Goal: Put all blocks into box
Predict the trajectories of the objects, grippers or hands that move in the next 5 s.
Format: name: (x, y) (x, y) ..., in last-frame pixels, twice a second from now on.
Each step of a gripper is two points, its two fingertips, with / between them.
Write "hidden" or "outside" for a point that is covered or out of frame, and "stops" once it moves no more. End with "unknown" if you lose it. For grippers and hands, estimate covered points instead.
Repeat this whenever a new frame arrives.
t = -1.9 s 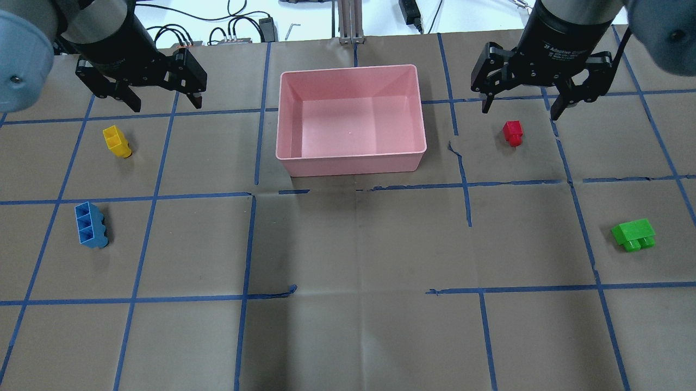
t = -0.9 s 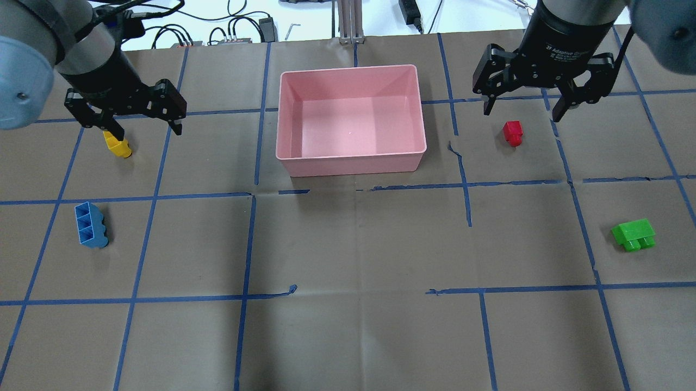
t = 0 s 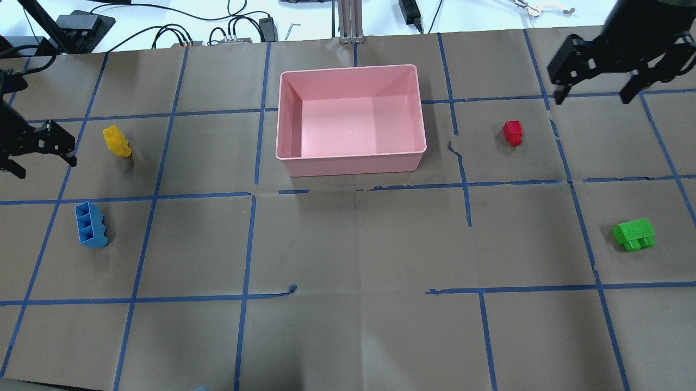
blue block: (91, 224) (91, 224) (90, 221) (89, 219) (159, 174) (240, 122) (303, 100) (324, 114) stops
green block: (634, 235) (634, 235) (634, 235) (634, 235) (634, 235) (634, 235) (635, 235) (638, 233) (646, 215) (651, 160) (601, 107)
robot's left gripper: (25, 182)/(71, 172) (54, 215)/(94, 205) (75, 233)/(112, 224) (85, 224)/(102, 221) (141, 145)/(156, 146) (249, 90)/(262, 94) (304, 94)/(319, 100) (268, 76)/(303, 87) (165, 83)/(202, 87) (103, 115)/(140, 111) (96, 130)/(131, 125)
robot's right gripper: (584, 102)/(644, 100) (694, 127)/outside outside (642, 209)/(685, 202) (614, 221)/(652, 215) (611, 226)/(648, 220) (615, 232)/(652, 225) (618, 234)/(645, 230) (625, 219)/(653, 213) (640, 158)/(672, 154) (570, 102)/(604, 99)

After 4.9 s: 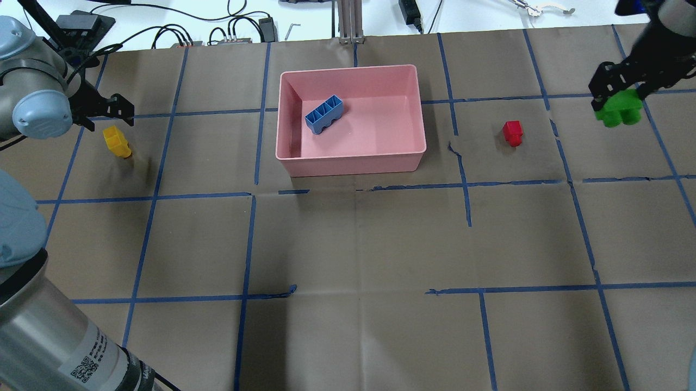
yellow block: (117, 141) (117, 135) (117, 130) (124, 119) (192, 99) (284, 98) (320, 118) (344, 131) stops
green block: (619, 108) (532, 107) (446, 107) (375, 103) (375, 126) stops
red block: (513, 133) (513, 133) (513, 133) (513, 133) (513, 133) (513, 133) (513, 133) (515, 130) (519, 124) (523, 118) (506, 96)
robot's left gripper: (95, 127)/(131, 122) (101, 145)/(134, 141) (111, 145)/(125, 144) (123, 123)/(137, 121) (191, 104)/(205, 99) (290, 102)/(304, 96) (337, 118)/(356, 112) (305, 104)/(344, 94) (241, 104)/(287, 96) (201, 107)/(253, 106) (191, 105)/(243, 109)
robot's right gripper: (592, 109)/(627, 105) (465, 89)/(498, 89) (378, 95)/(406, 97) (362, 103)/(394, 105) (391, 74)/(432, 77) (458, 61)/(499, 61) (497, 91)/(534, 88) (500, 128)/(535, 125) (503, 138)/(528, 136) (511, 128)/(525, 127) (517, 90)/(532, 89)

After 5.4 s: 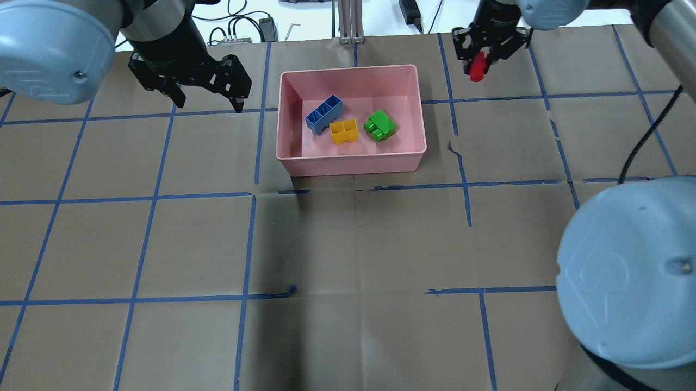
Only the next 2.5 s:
red block: (477, 66) (381, 92) (367, 123) (363, 137) stops
robot's right gripper: (463, 73)/(478, 73) (374, 96)/(389, 98) (352, 115)/(375, 118) (371, 82)/(411, 88) (429, 84)/(476, 87) (472, 110)/(526, 112)

